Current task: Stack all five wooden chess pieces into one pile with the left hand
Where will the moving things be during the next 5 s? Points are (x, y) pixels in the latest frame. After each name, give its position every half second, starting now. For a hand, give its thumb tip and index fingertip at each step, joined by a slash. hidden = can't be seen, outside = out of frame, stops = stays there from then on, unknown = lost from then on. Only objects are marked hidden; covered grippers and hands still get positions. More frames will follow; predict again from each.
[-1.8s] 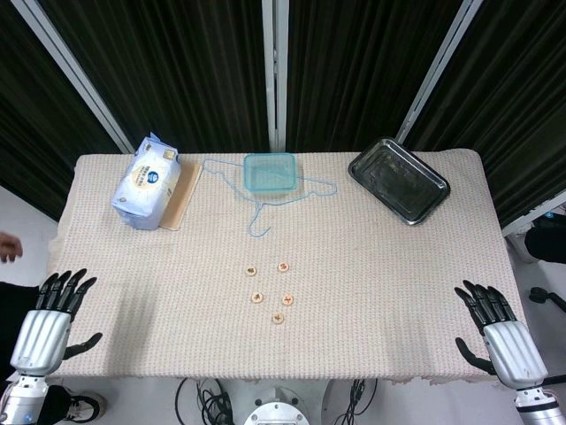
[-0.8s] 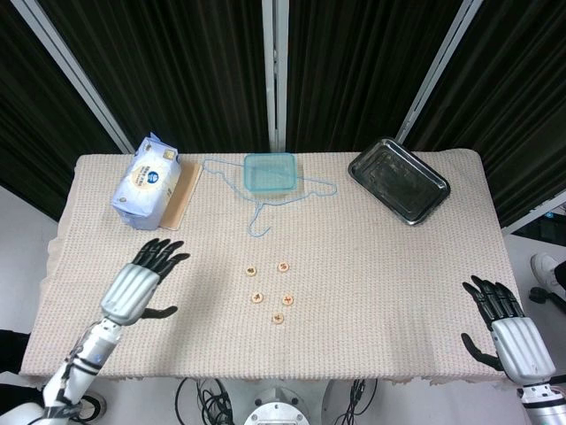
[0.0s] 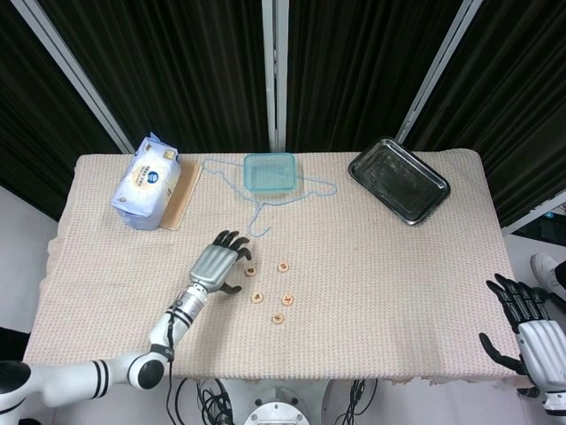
wooden chess piece with dark character: (251, 271) (251, 271) (251, 271) (251, 270) (254, 272) (257, 285) (258, 294) stops
left robot hand: (241, 289)/(249, 259) (248, 281)/(254, 260) (250, 278)/(254, 263) (250, 277)/(253, 264) (253, 279)/(256, 267) (255, 292)/(260, 280) (256, 301)/(260, 289) stops

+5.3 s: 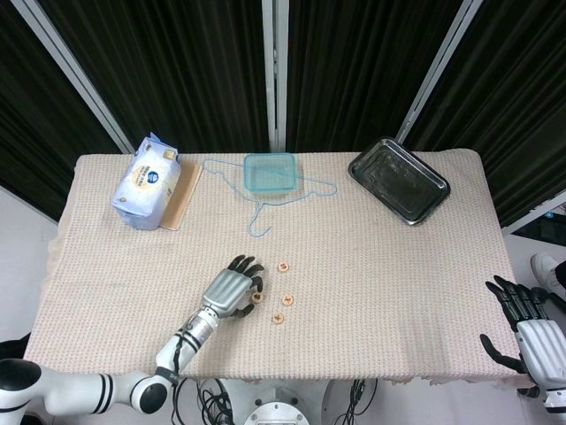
wooden chess piece with brown character: (278, 318) (278, 318) (278, 318) (278, 318) (278, 318) (278, 319) (277, 319) (273, 313) (265, 303) (260, 299) (258, 297)
left robot hand: (253, 305)/(259, 291) (256, 309)/(273, 273) (268, 324)/(281, 302) (272, 327)/(283, 311) (271, 325)/(281, 311) (272, 324)/(280, 312) (273, 324)/(279, 313) (268, 318)/(274, 307) (260, 307)/(266, 296) (255, 304)/(260, 293) (254, 302)/(260, 290)

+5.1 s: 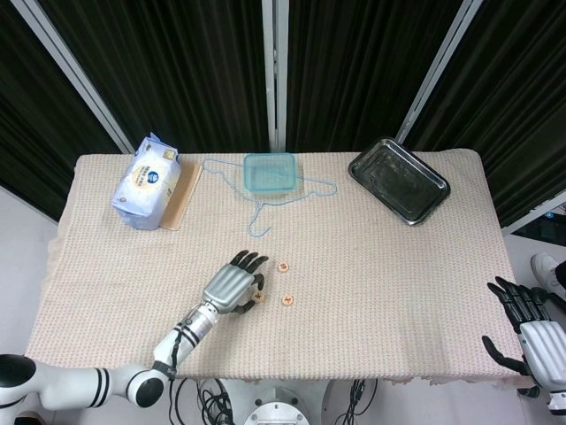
wooden chess piece with red character: (287, 300) (287, 300) (287, 300) (287, 300) (287, 300) (287, 301) (285, 302) (284, 302) (271, 296) (260, 294) (259, 295)
left robot hand: (254, 302)/(260, 290) (259, 304)/(268, 287) (275, 309)/(286, 292) (282, 308)/(291, 292) (282, 309)/(291, 293) (282, 309)/(290, 294) (281, 308)/(287, 296) (280, 307)/(286, 296) (267, 301)/(272, 289) (257, 299)/(261, 288) (256, 301)/(261, 288)

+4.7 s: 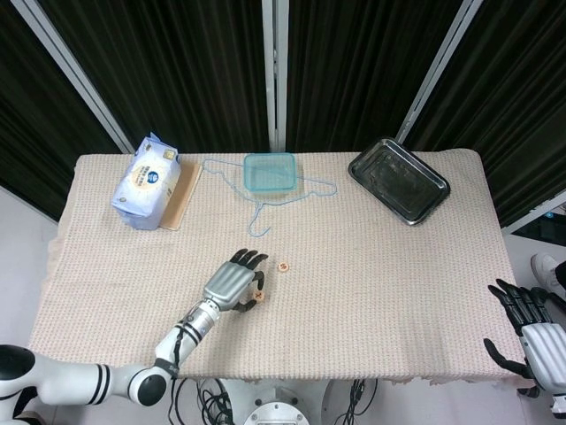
left robot hand: (256, 301)/(260, 290) (256, 300)/(262, 287) (253, 300)/(261, 283) (250, 291)/(260, 286) (252, 292)/(263, 289) (253, 292)/(263, 290) (258, 292)/(268, 290) (266, 299)/(276, 296) (263, 302)/(271, 299) stops

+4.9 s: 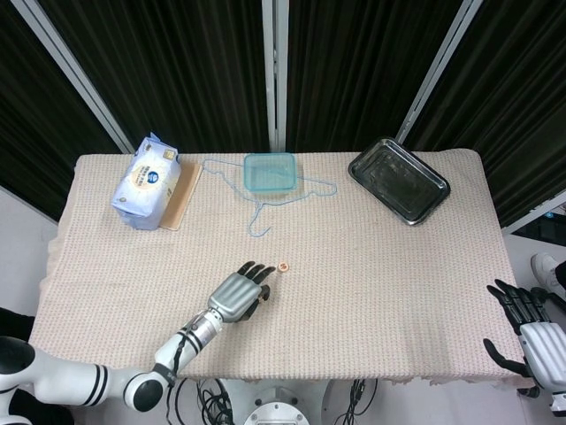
left robot hand: (257, 301)/(265, 299) (269, 295)/(278, 288) (279, 290)/(288, 274) (281, 285)/(291, 255) (284, 281)/(292, 254) (283, 274)/(289, 254) (282, 272)/(286, 258) (281, 272)/(286, 258) (281, 271)/(285, 259) (280, 271)/(283, 259) (275, 273)/(278, 260)

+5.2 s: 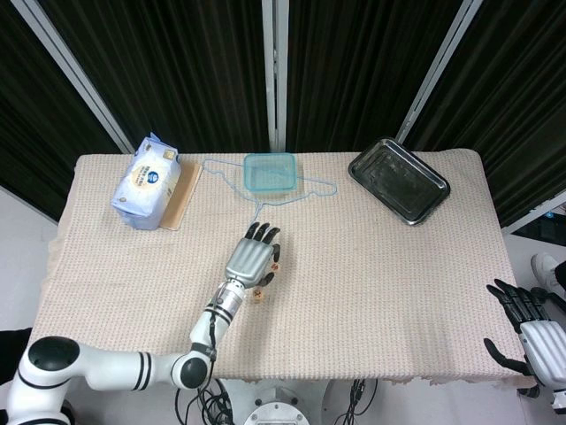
wooden chess piece with red character: (275, 267) (254, 291) stops
left robot hand: (272, 274)/(276, 261) (250, 298)/(255, 285) (255, 300)/(259, 288) (255, 300)/(260, 288) (253, 300)/(258, 287) (253, 301)/(262, 282) (242, 295)/(249, 287) (240, 300)/(245, 296) (242, 302)/(246, 298) (236, 295)/(242, 290) (180, 287)/(183, 256)

